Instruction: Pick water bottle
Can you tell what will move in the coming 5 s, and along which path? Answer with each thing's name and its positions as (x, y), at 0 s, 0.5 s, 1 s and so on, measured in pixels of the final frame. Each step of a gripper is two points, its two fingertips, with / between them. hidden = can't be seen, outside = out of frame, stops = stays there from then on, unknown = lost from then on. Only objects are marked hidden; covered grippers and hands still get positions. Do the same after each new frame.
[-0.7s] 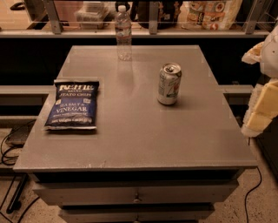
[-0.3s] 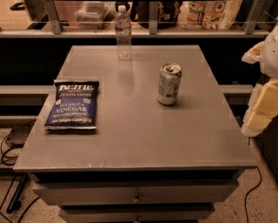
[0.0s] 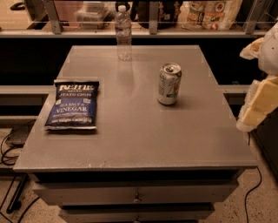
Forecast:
robot gripper: (242, 127)/(242, 54) (231, 107)/(240, 37) (221, 87)/(234, 24) (214, 82)/(221, 17) (200, 73)/(208, 12) (182, 62)/(194, 9) (164, 51)/(181, 5) (149, 48)/(169, 7) (141, 45)/(160, 7) (135, 43)/(152, 8) (126, 42)/(143, 9)

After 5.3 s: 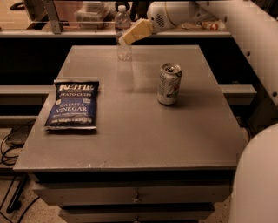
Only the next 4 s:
clear plastic water bottle: (124, 34) (124, 34) (124, 34) (124, 34) (124, 34) (121, 34) (118, 26) (116, 15) (113, 3)
robot gripper: (122, 42)/(137, 12) (116, 42)/(130, 16) (113, 42)/(126, 18) (111, 41)/(122, 19) (109, 40)/(119, 20) (110, 37)/(115, 27) outside outside outside

